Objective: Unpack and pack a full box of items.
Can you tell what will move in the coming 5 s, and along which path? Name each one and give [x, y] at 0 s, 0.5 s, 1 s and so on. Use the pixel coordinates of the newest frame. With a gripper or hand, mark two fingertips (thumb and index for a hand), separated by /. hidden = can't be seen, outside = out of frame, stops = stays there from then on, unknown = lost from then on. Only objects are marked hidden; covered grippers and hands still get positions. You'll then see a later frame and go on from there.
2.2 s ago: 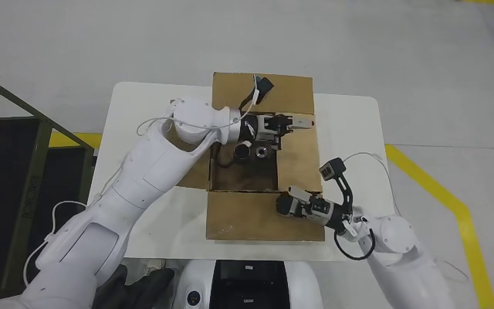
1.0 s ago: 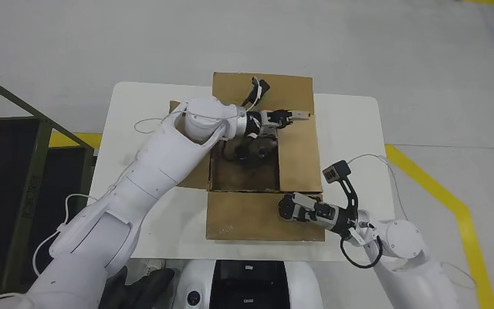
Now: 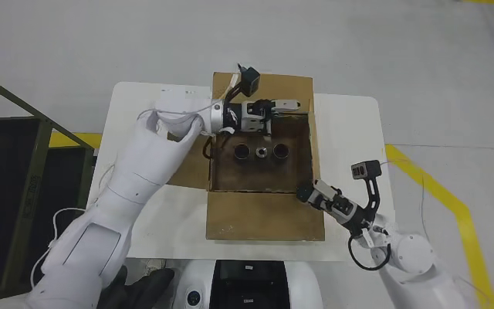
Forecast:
cardboard box: [265, 153] [265, 153] [265, 153] [265, 153] [265, 153] [262, 153] [259, 152] [255, 152] stops
small silver metal bushing: [262, 153] [262, 153] [262, 153] [262, 153] [262, 153] [260, 153] [256, 153] [253, 152] stops
robot's left gripper: [282, 132]/[298, 104] [249, 122]/[252, 96] [211, 118]/[205, 94] [178, 121]/[164, 97] [162, 108]/[139, 80] stops
robot's right gripper: [317, 183]/[298, 185] [355, 173]/[327, 175] [361, 157]/[339, 167] [364, 143]/[343, 159] [354, 137]/[341, 155] [332, 138]/[325, 159] [315, 136]/[313, 158] [327, 129]/[329, 148] [270, 143]/[298, 148] [251, 140]/[288, 142] [251, 140]/[288, 142]

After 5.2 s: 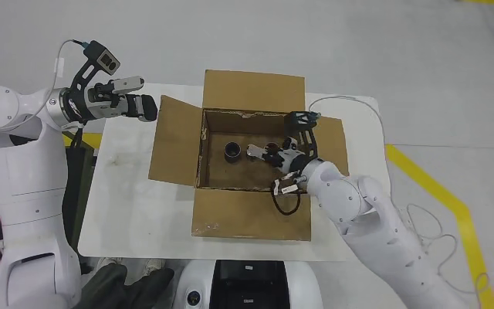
large metal sleeve: [271, 152] [271, 152] [271, 152] [271, 152] [271, 152] [271, 152] [271, 152] [273, 148] [278, 140] [298, 135] [320, 133]
robot's right gripper: [247, 148]/[285, 144] [248, 150]/[290, 134] [248, 151]/[289, 139] [251, 148]/[286, 141] [256, 148]/[283, 144] [256, 150]/[283, 146] [259, 150]/[277, 147] [257, 147]/[277, 143] [261, 136]/[282, 133] [280, 129]/[302, 127] [311, 125]/[333, 126]

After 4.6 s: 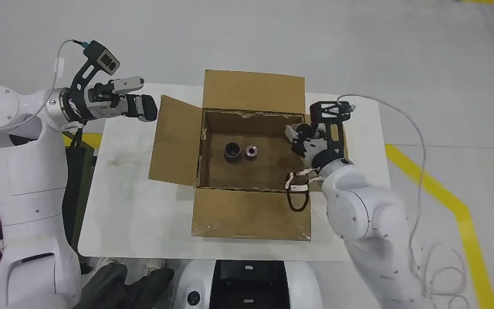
large metal sleeve: [303, 134] [324, 133] [346, 132] [357, 135] [365, 139] [370, 144] [370, 150] [369, 154] [369, 154] [369, 154] hidden
robot's right gripper: [286, 128]/[308, 127] [319, 124]/[340, 127] [346, 120]/[365, 126] [360, 119]/[378, 128] [369, 125]/[385, 136] [370, 132]/[385, 143] [369, 137]/[383, 148] [365, 142]/[379, 153] [357, 139]/[384, 159] [366, 130]/[401, 156] [360, 118]/[403, 141]

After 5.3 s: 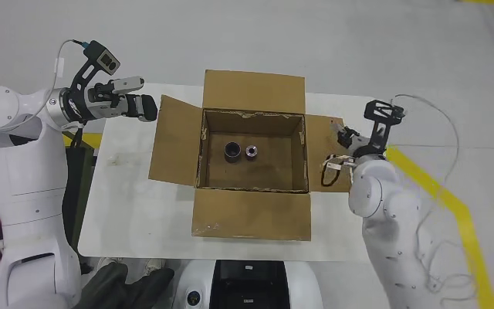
robot's right gripper: [330, 121]/[379, 135] [284, 131]/[336, 130] [247, 148]/[296, 134] [236, 156]/[280, 136] [237, 161]/[277, 138] [243, 163]/[275, 142] [240, 163]/[270, 144] [240, 164]/[269, 145] [238, 162]/[266, 142] [238, 159]/[259, 144] [246, 153]/[254, 148]

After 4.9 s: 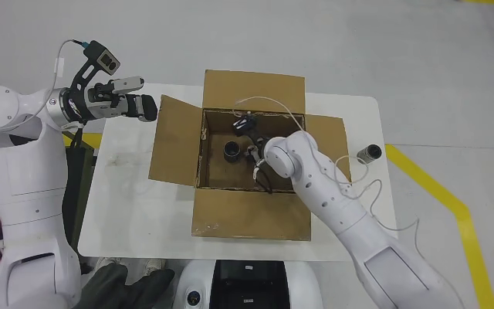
small silver metal bushing: [252, 152] [253, 152] [255, 149] [260, 145] [275, 143] [299, 142] [336, 145] [359, 149] [364, 157] [365, 165] [366, 171]
robot's right gripper: [245, 154]/[253, 148] [247, 154]/[256, 148] [250, 149]/[260, 144] [255, 143]/[265, 139] [268, 142]/[278, 138] [297, 141]/[307, 139] [337, 142]/[348, 142] [360, 144]/[369, 148] [369, 150]/[377, 155] [368, 161]/[376, 166] [364, 167]/[372, 173]

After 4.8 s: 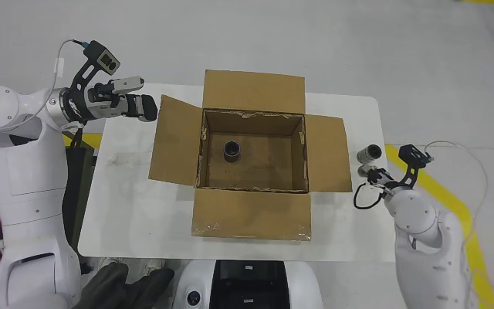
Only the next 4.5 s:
robot's right gripper: [364, 165]/[372, 171] [366, 168]/[374, 174] [364, 166]/[371, 173] [362, 168]/[371, 175] [359, 166]/[373, 177] [376, 160]/[393, 173] [368, 140]/[393, 154] [316, 123]/[352, 127] [264, 135]/[300, 126] [248, 142]/[280, 129]

